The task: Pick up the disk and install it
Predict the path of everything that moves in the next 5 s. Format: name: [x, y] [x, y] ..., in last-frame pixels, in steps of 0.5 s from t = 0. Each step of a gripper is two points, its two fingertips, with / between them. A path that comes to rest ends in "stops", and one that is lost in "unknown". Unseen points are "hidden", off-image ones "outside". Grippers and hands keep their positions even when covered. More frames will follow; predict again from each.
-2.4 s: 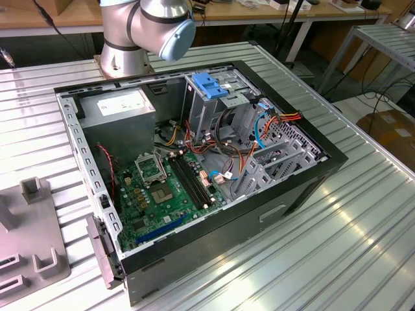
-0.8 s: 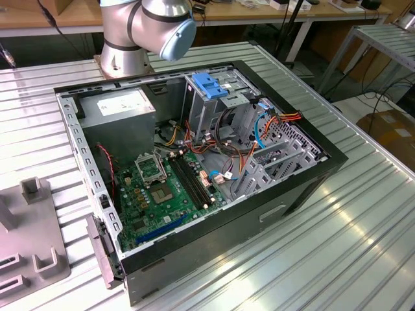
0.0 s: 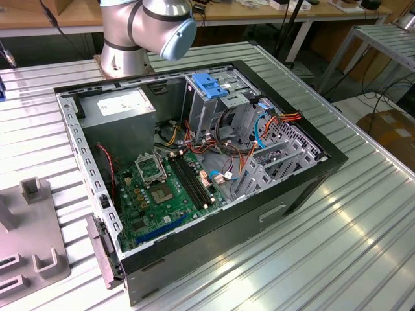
hard disk in blue caddy: [1, 91] [3, 84] [6, 77] [8, 70] [10, 64] [13, 57] [16, 52] [19, 49] [25, 47] [31, 45] [41, 43]

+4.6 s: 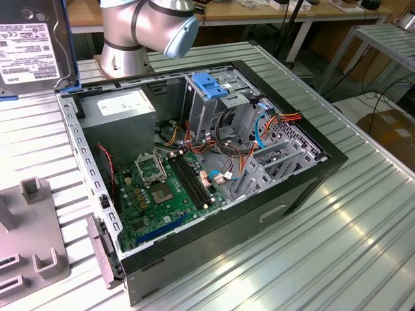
hard disk in blue caddy: [32, 44] [44, 43] [55, 41] [69, 40] [86, 38] [101, 37] [113, 37] [125, 36] [133, 36] stops
gripper: outside outside/[0, 18] [17, 5]/[20, 16] [33, 4]/[37, 16] [52, 4]/[57, 14] [69, 3]/[74, 14] [88, 3]/[93, 13] [106, 2]/[112, 12] stops

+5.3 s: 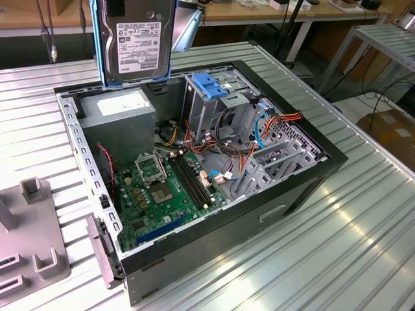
hard disk in blue caddy: [136, 38] [139, 40] [142, 42] [146, 44] [154, 46] [163, 47] [171, 49] [173, 50] [174, 50] [175, 51] [177, 53]
gripper: [109, 6]/[116, 16] [111, 8]/[118, 18] [113, 11]/[120, 21] [118, 14]/[125, 24] [131, 17]/[138, 27] [139, 19]/[147, 29] [147, 21]/[155, 32] [148, 22]/[157, 33] [149, 22]/[157, 33] [149, 23]/[158, 34] [152, 25]/[160, 37]

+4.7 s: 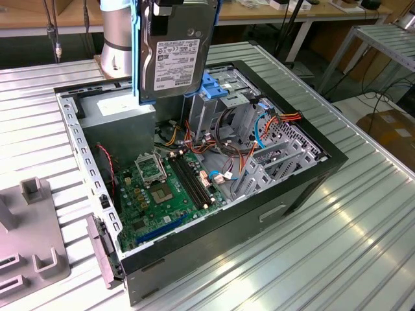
hard disk in blue caddy: [175, 51] [179, 54] [184, 59] [190, 65] [196, 70] [212, 68] [224, 66] [237, 64] [246, 65] [252, 71] [259, 75]
gripper: [150, 23]/[159, 35] [153, 27]/[162, 38] [157, 32]/[167, 44] [165, 41]/[175, 54] [173, 46]/[184, 59] [191, 45]/[202, 57] [204, 43]/[215, 55] [218, 42]/[229, 54] [228, 42]/[240, 54] [236, 49]/[248, 61] [247, 58]/[259, 70]

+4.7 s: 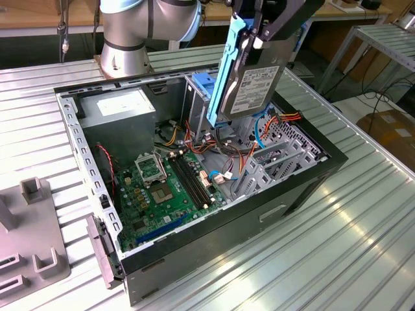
hard disk in blue caddy: [255, 73] [262, 77] [269, 80] [277, 84] [283, 86] [288, 87] [293, 90] [299, 92] [302, 97] [303, 100] [303, 102]
gripper: [239, 52]/[251, 64] [251, 60]/[263, 73] [259, 63]/[272, 76] [264, 65]/[276, 78] [267, 65]/[280, 78] [274, 66]/[286, 78] [280, 70]/[292, 82] [285, 72]/[298, 84] [289, 77]/[302, 89] [290, 80]/[303, 92] [291, 86]/[303, 98]

